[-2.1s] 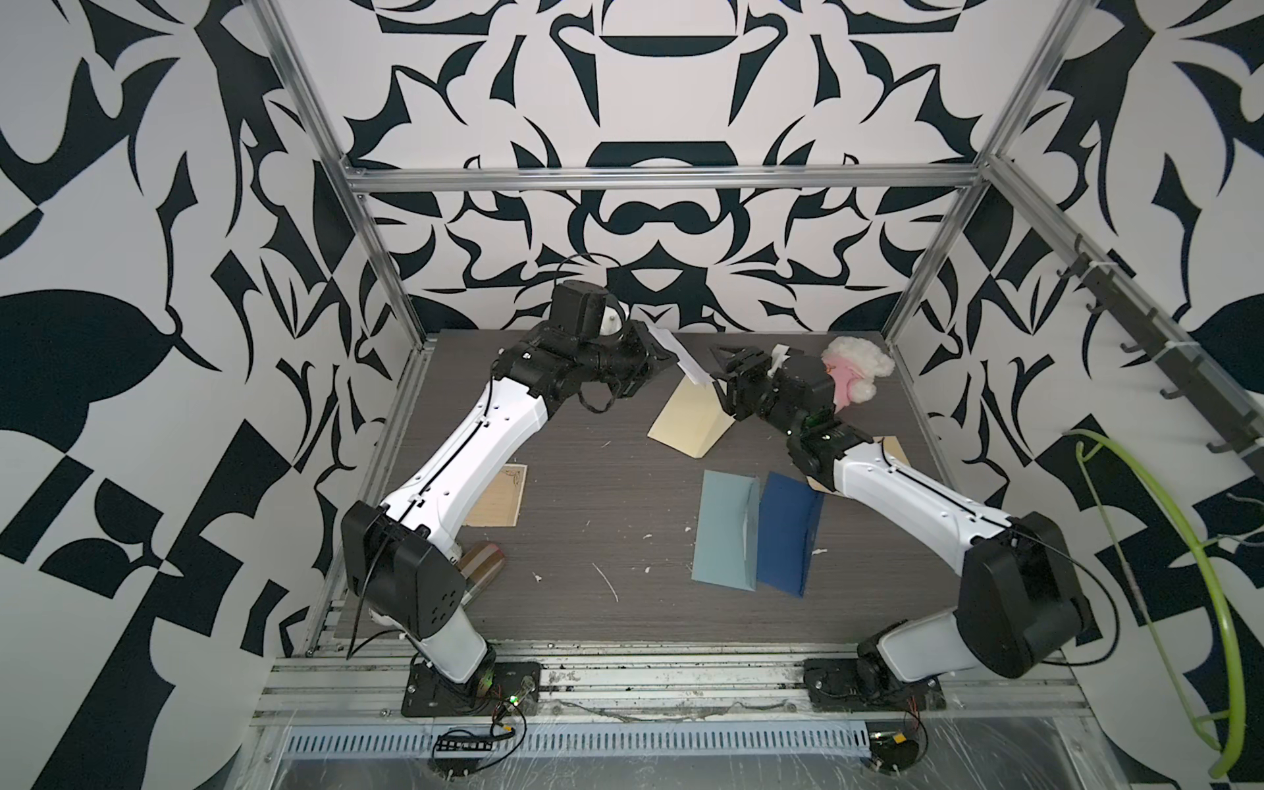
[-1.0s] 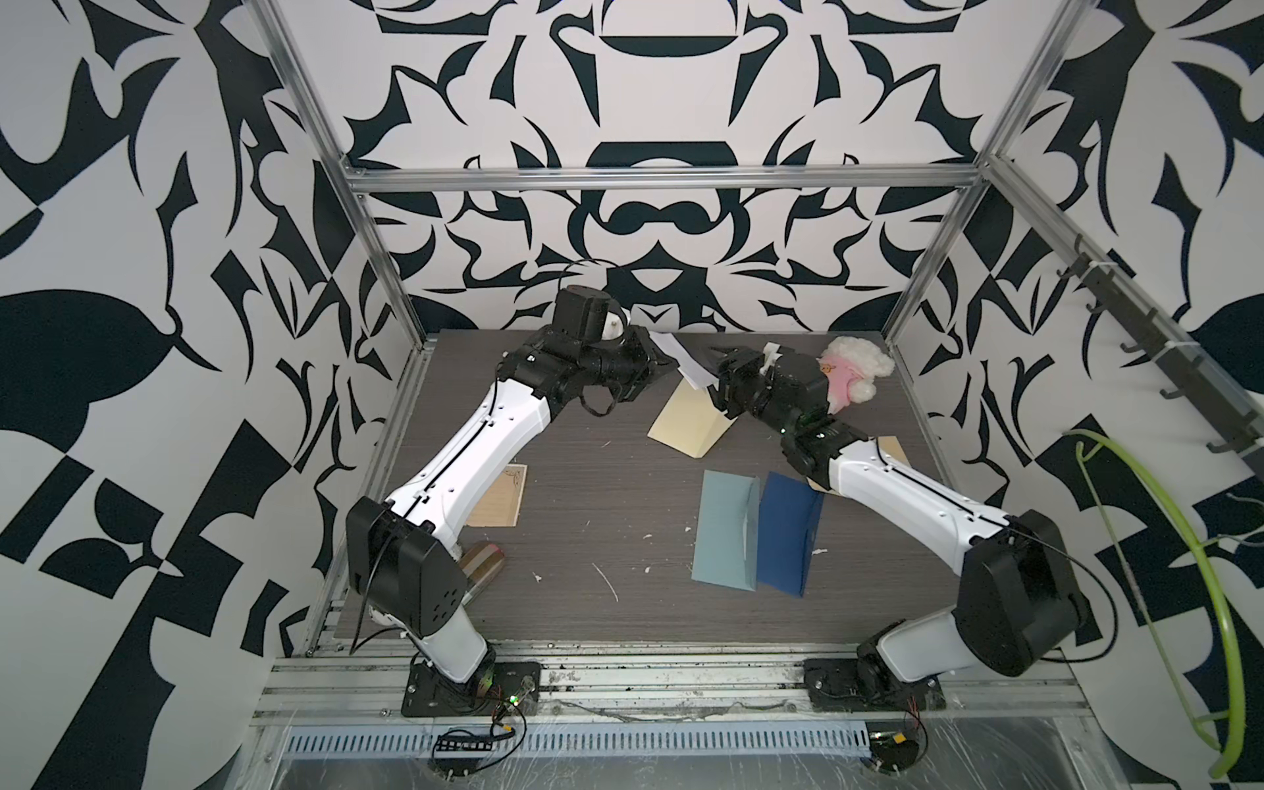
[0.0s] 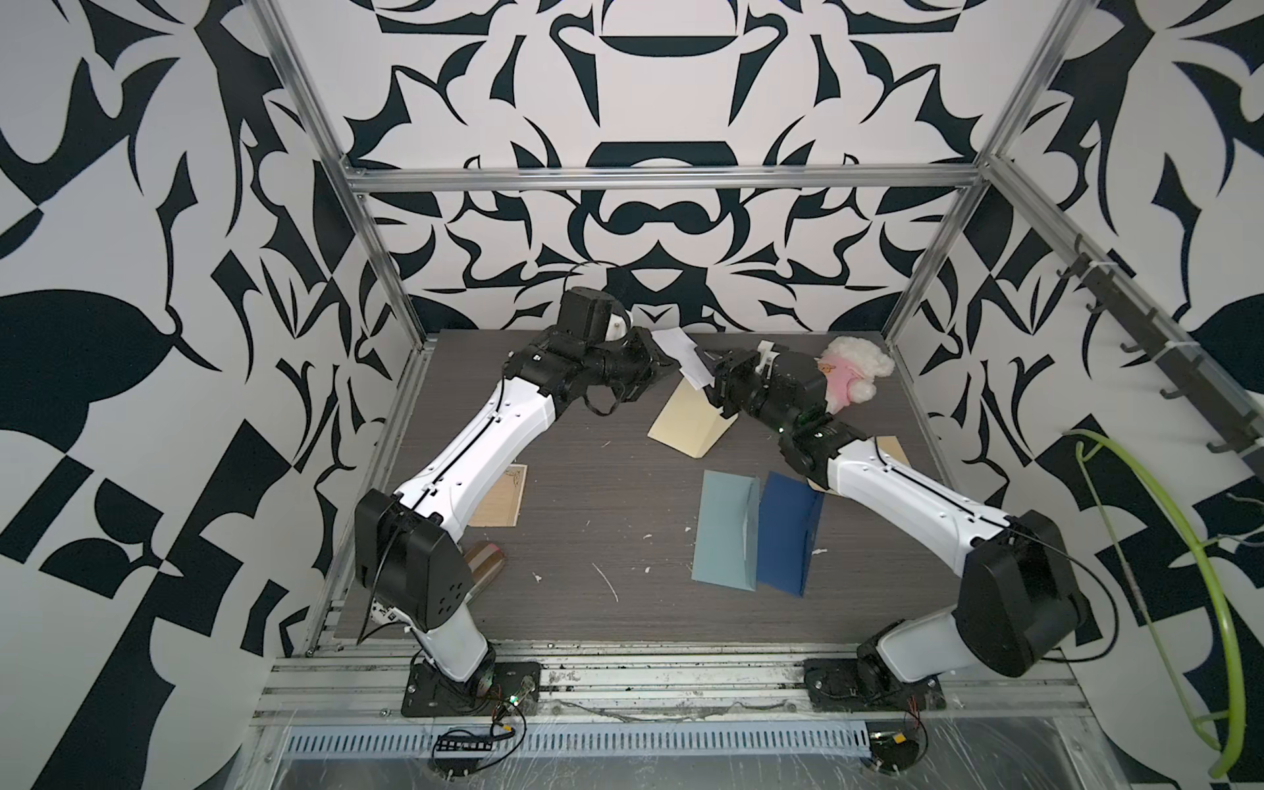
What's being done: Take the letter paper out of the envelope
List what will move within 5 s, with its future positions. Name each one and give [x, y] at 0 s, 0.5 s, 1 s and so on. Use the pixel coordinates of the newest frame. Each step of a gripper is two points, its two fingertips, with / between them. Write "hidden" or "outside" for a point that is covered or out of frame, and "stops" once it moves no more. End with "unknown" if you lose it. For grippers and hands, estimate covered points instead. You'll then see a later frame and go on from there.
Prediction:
white letter paper: [683, 357] [685, 355] [695, 354] [711, 361] [720, 376] [710, 372] [707, 379] [707, 378] [708, 379] [708, 385] [706, 392]
left gripper: [677, 361]/[673, 367] [677, 362]/[673, 368] [676, 355]/[673, 363] [677, 351]/[676, 362] [687, 376]/[687, 384] [691, 381]/[691, 387] [690, 378]/[690, 384] [692, 377]/[692, 383] [693, 377]/[693, 383] stops
right gripper: [697, 350]/[703, 387] [692, 352]/[700, 380] [697, 348]/[703, 360] [712, 343]/[714, 349] [720, 357]/[720, 363] [712, 354]/[712, 358] [710, 356]/[710, 361] [711, 367]/[711, 373] [714, 373]/[714, 378] [714, 380]/[714, 384] [713, 389]/[713, 393]

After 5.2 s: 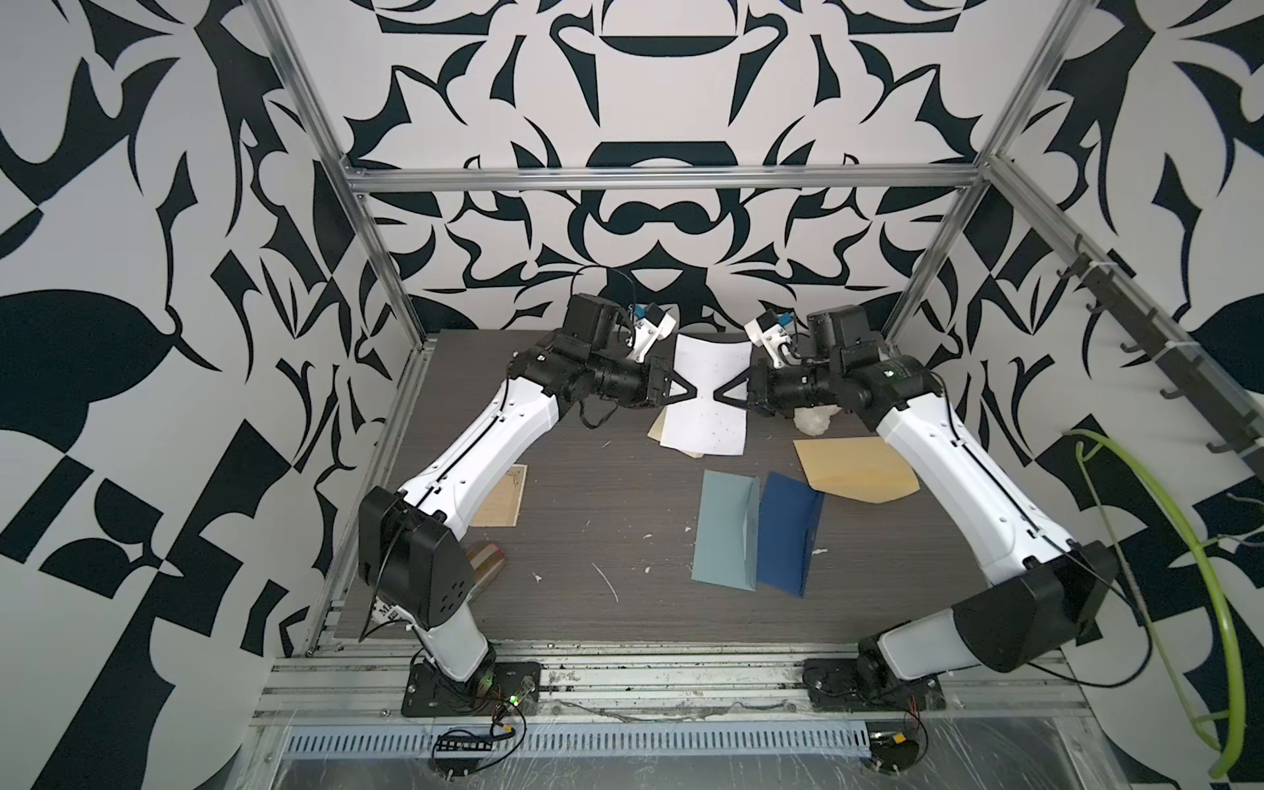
white letter paper: [705, 395] hidden hidden hidden [497, 407] [503, 405] [508, 404] stops
left gripper: [697, 389]/[697, 395] [632, 386]/[630, 390] [567, 382]/[562, 385] [536, 390]/[530, 392] [505, 395]/[499, 397] [504, 396]/[498, 398] [505, 397]/[498, 398] [508, 395]/[498, 394] [514, 390]/[499, 387] [512, 374]/[496, 372] [545, 397]/[525, 393]
right gripper: [713, 393]/[713, 397] [722, 395]/[724, 402] [731, 396]/[734, 407] [731, 399]/[735, 411] [735, 401]/[739, 413] [739, 404]/[743, 416] [741, 407]/[745, 419] [741, 410]/[745, 422] [741, 412]/[746, 424] [752, 426]/[757, 437] [758, 460]/[764, 472]

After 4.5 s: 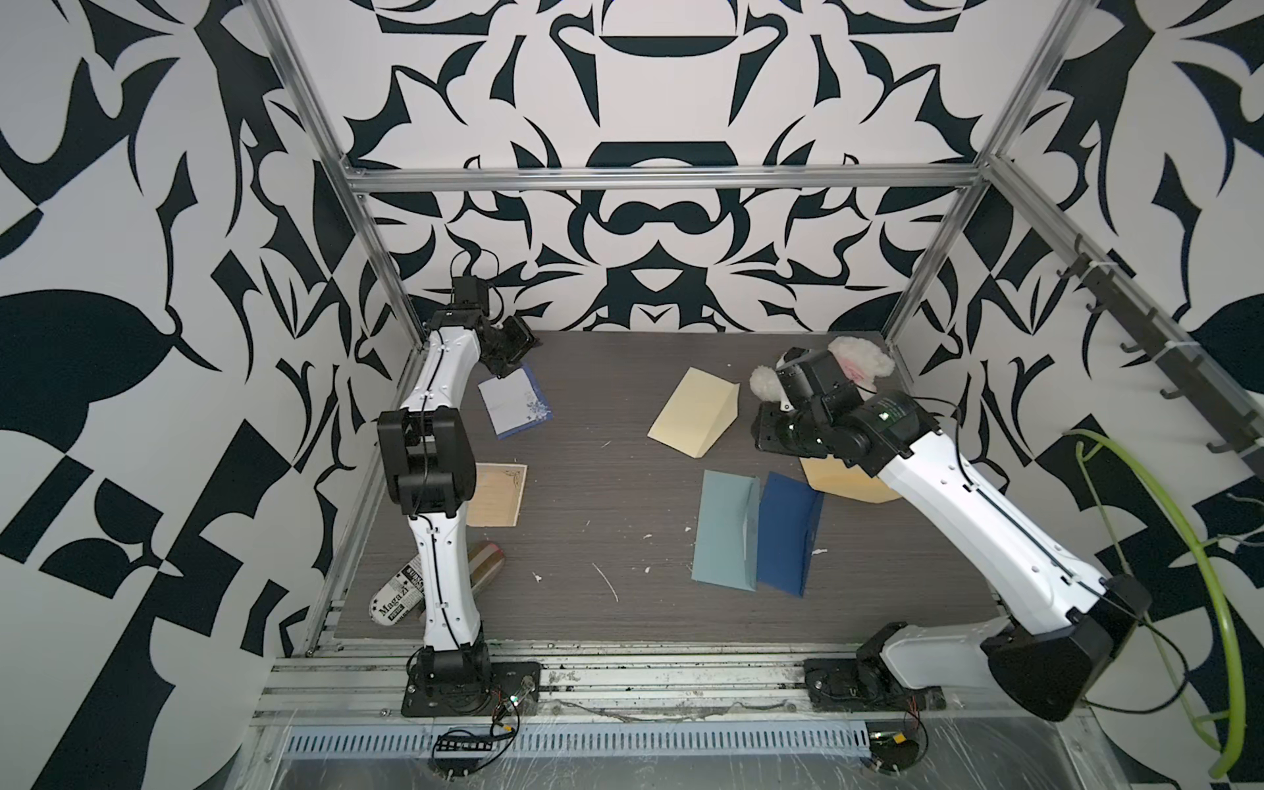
light blue envelope: [727, 529] [727, 529] [727, 529] [727, 529] [727, 529] [729, 528] [737, 479] [712, 409] [688, 357] [672, 350] [664, 337]
left gripper: [512, 373]/[496, 371] [547, 399]/[527, 395] [607, 451]/[589, 455] [659, 488]/[649, 494] [707, 522]/[705, 531] [712, 520]/[710, 526] [723, 464]/[721, 470] [694, 406]/[694, 412] [670, 358]/[670, 363] [653, 340]/[653, 344] [645, 328]/[645, 332]
right gripper: [752, 427]/[758, 438] [758, 462]/[764, 474] [749, 494]/[758, 500] [747, 510]/[757, 514] [745, 525]/[756, 527] [746, 524]/[754, 526] [740, 466]/[744, 472] [729, 400]/[731, 406] [716, 351]/[716, 356] [702, 342]/[702, 345] [695, 335]/[695, 339]

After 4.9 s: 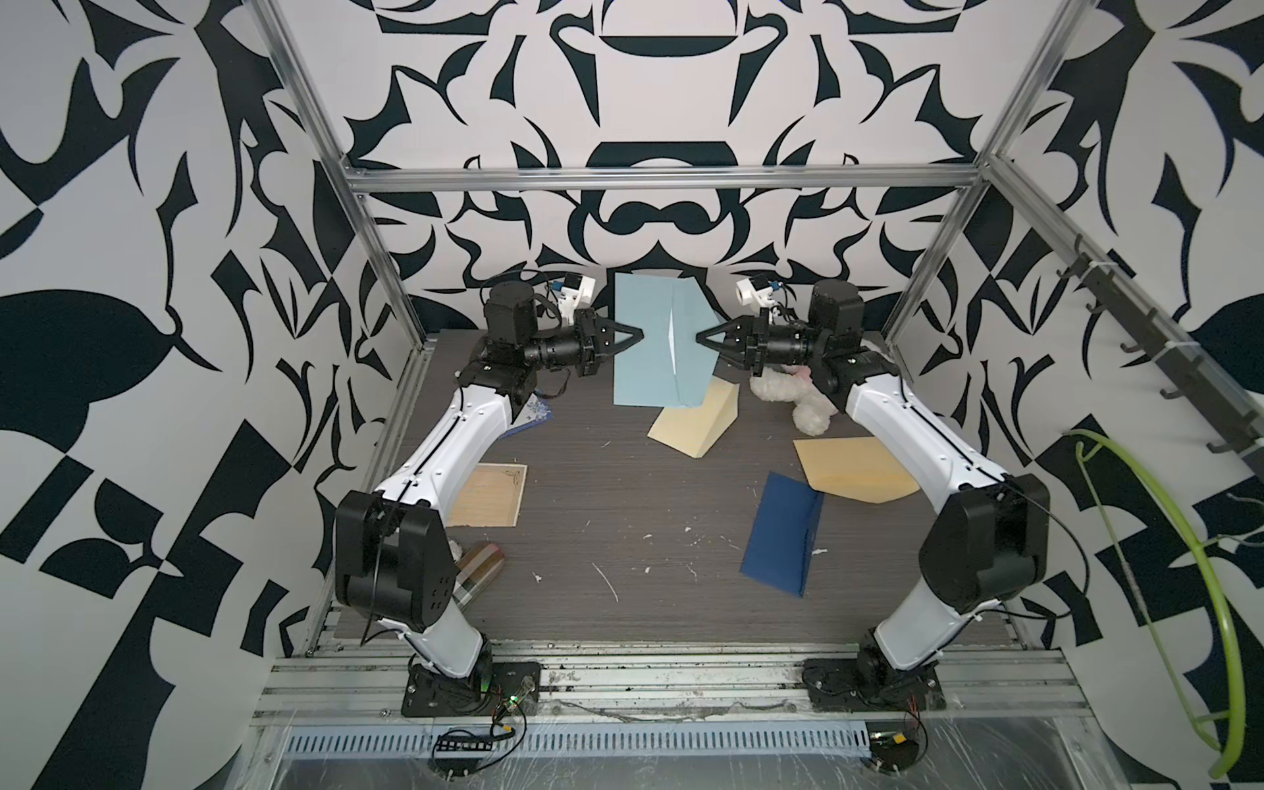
light blue envelope: [664, 340] [665, 330] [666, 322] [666, 317] [666, 317] [676, 333] [703, 355] [721, 352] [705, 367] [701, 375] [697, 381]
left gripper: [644, 332]/[644, 336] [647, 319]/[647, 323] [646, 311]/[646, 315] [644, 307]/[644, 311] [644, 306]/[644, 310] [643, 308]/[640, 321] [632, 312]/[624, 328] [701, 328]/[697, 338] [711, 336]/[707, 342] stops
right gripper: [695, 336]/[695, 340] [694, 333]/[694, 337] [685, 332]/[686, 337] [677, 331]/[679, 341] [677, 330]/[679, 344] [686, 345]/[688, 357] [711, 367]/[713, 375] [729, 369]/[731, 377] [711, 385]/[713, 393] [707, 390]/[709, 397] [703, 393]/[705, 401]

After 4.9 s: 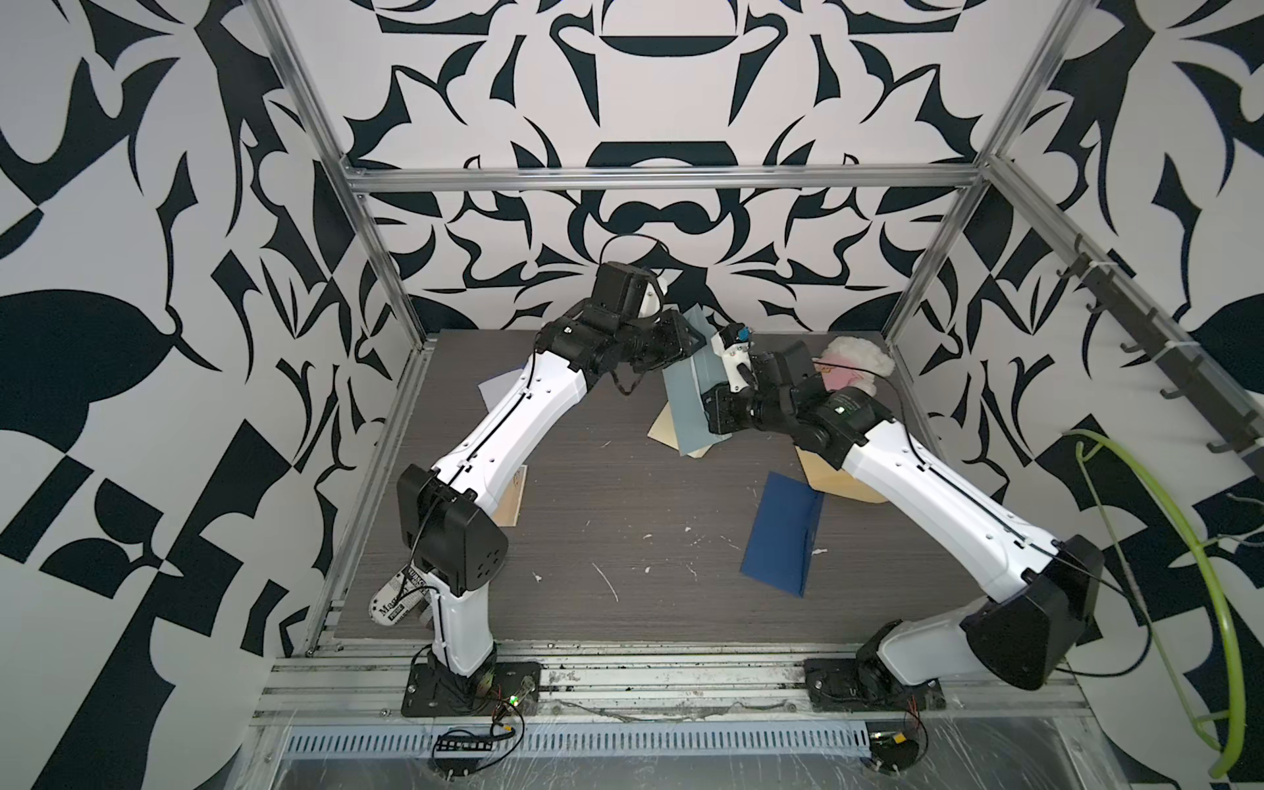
left gripper: [707, 340]/[703, 346] [707, 342]/[703, 348] [707, 344]/[703, 350] [710, 355]/[704, 365] [705, 350]/[700, 359] [696, 335]/[692, 343] [696, 335]/[692, 342] [691, 341]/[688, 349] [683, 347]/[681, 354] stops
right gripper: [703, 393]/[705, 401] [703, 393]/[705, 401] [703, 393]/[705, 401] [703, 394]/[705, 402] [706, 399]/[707, 406] [707, 401]/[709, 409] [708, 401]/[710, 409] [709, 407]/[711, 415] [709, 415]/[711, 423] stops

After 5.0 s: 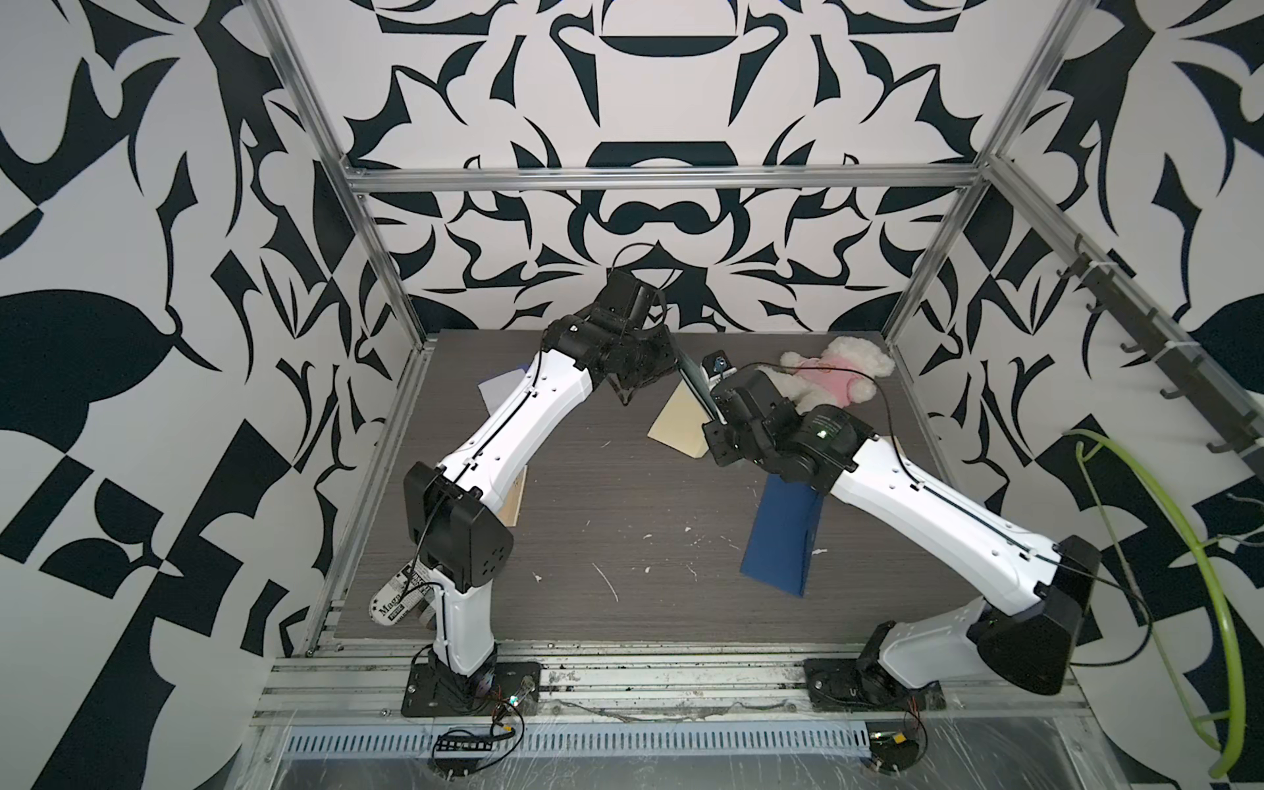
light blue envelope: [701, 393] [699, 392] [697, 392] [696, 392] [700, 396] [712, 401] [713, 403] [712, 411] [704, 423] [693, 427] [687, 425]
left gripper: [683, 355]/[679, 361] [685, 355]/[682, 362] [688, 355]/[684, 363] [690, 357]/[686, 365] [696, 363]/[692, 369] [712, 363]/[708, 371] [716, 380]/[713, 389] [711, 391]/[707, 399] [697, 392]/[693, 400] [683, 391]/[678, 399] [675, 391]/[670, 399]
right gripper: [705, 421]/[709, 427] [702, 422]/[705, 428] [698, 423]/[702, 429] [696, 425]/[700, 431] [702, 423]/[705, 430] [718, 410]/[720, 418] [717, 411]/[719, 419] [715, 420]/[716, 428] [707, 434]/[709, 441] [698, 446]/[701, 452] [693, 452]/[697, 458]

